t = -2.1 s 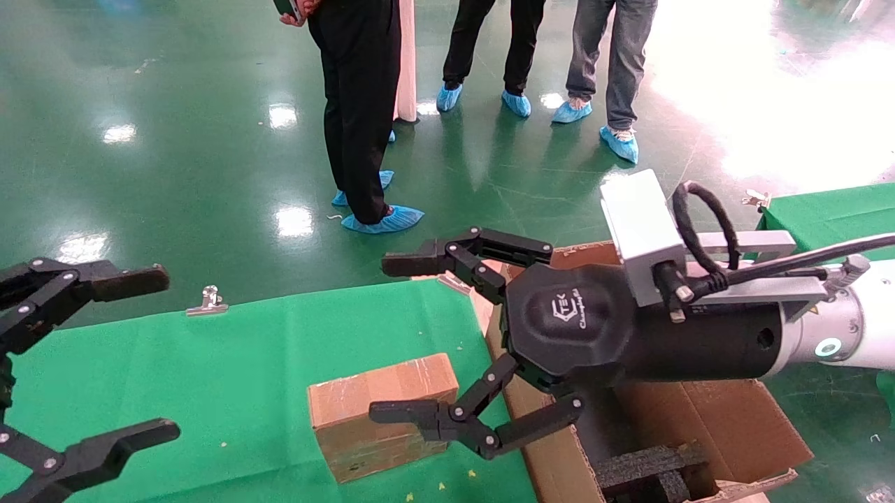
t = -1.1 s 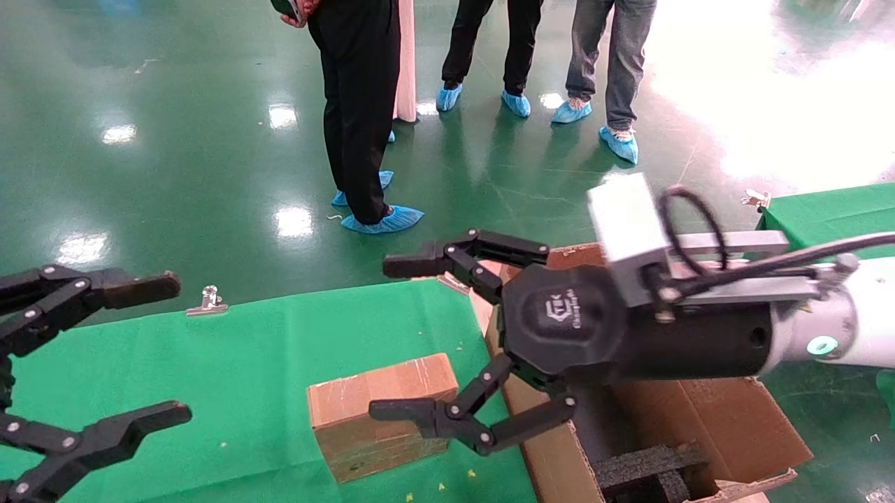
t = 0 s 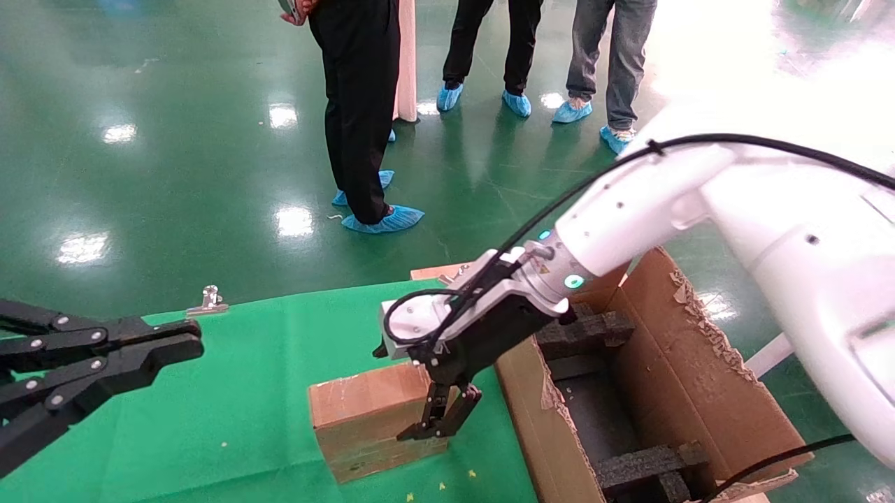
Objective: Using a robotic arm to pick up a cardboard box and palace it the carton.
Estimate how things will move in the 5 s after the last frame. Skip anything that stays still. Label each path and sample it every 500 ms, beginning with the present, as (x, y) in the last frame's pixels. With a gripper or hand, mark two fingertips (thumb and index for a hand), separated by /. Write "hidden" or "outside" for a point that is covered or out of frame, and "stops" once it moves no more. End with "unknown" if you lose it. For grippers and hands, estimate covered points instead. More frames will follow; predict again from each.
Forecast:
small brown cardboard box: (383, 416) (383, 416) (383, 416) (383, 418) (383, 422) (388, 382) (403, 248) (479, 188) (612, 245) (678, 283) (684, 301)
bystander's hand: (298, 7)/(281, 17) (298, 7)/(281, 18) (294, 6)/(277, 16) (293, 5)/(276, 14) (285, 13)/(284, 27) (277, 24)/(294, 45) outside outside outside outside outside
robot's left gripper: (96, 368)/(94, 353) (95, 364)/(95, 356) (94, 377)/(91, 344) (84, 410)/(77, 321) (67, 437)/(60, 307) (60, 446)/(53, 303) stops
robot's right gripper: (403, 426)/(382, 363) (413, 421)/(388, 363) (412, 421)/(388, 364) (408, 419)/(387, 370) (401, 412)/(388, 382) (399, 339)/(391, 314) (425, 187)/(420, 158) (535, 170)/(532, 142) (659, 217)/(658, 191) (721, 261)/(729, 242) (713, 276)/(729, 265)

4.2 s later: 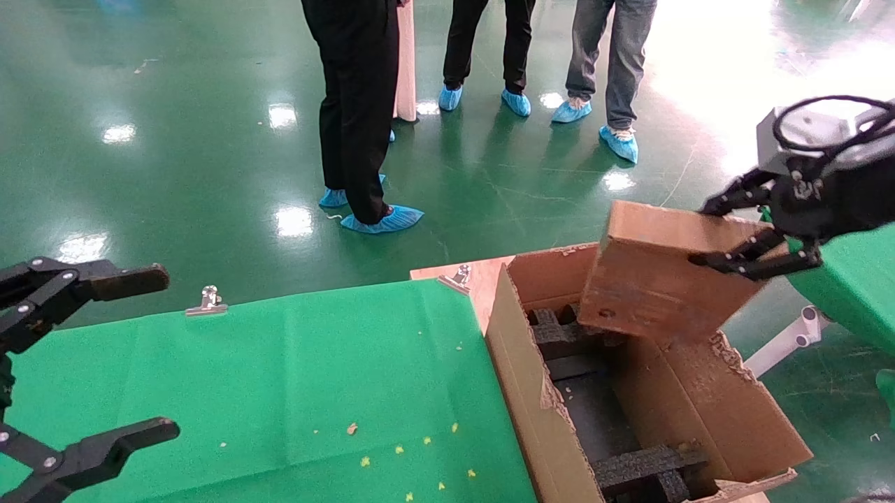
small brown cardboard box: (674, 274) (681, 291) (688, 309) (690, 318) (688, 324) (692, 327) (683, 336) (674, 346) (667, 357) (664, 369) (664, 378)
robot's right gripper: (696, 248)/(698, 224) (724, 266)/(737, 251) (708, 283)/(723, 272) (706, 282)/(723, 274) (709, 288)/(729, 283) (708, 285)/(729, 280) (694, 298)/(713, 292) (676, 305)/(694, 299) (668, 326)/(686, 320) (663, 345)/(680, 339) (664, 363)/(681, 357)

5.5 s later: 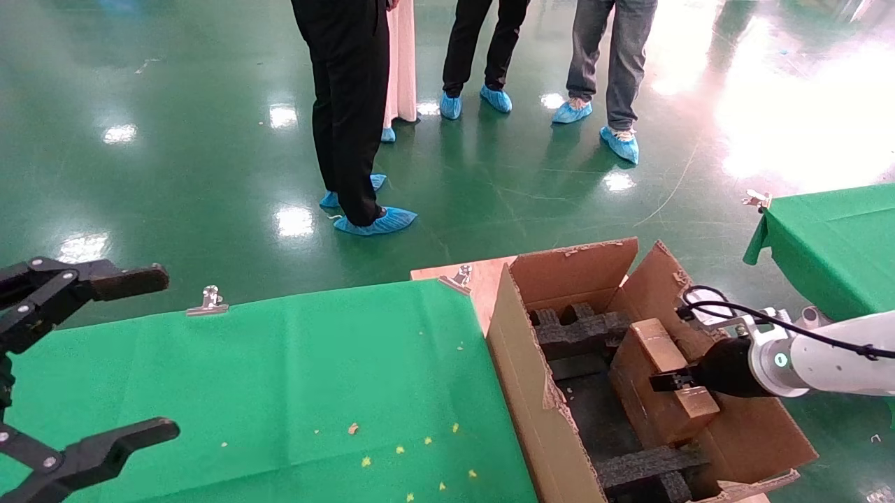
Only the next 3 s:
small brown cardboard box: (663, 384) (659, 388) (657, 391) (646, 401) (635, 411) stops
robot's right gripper: (664, 375)/(679, 369) (660, 380)/(673, 375) (659, 381)/(677, 374) (643, 349)/(676, 337) (572, 260)/(612, 241) (497, 247)/(536, 220) (477, 260)/(515, 230)

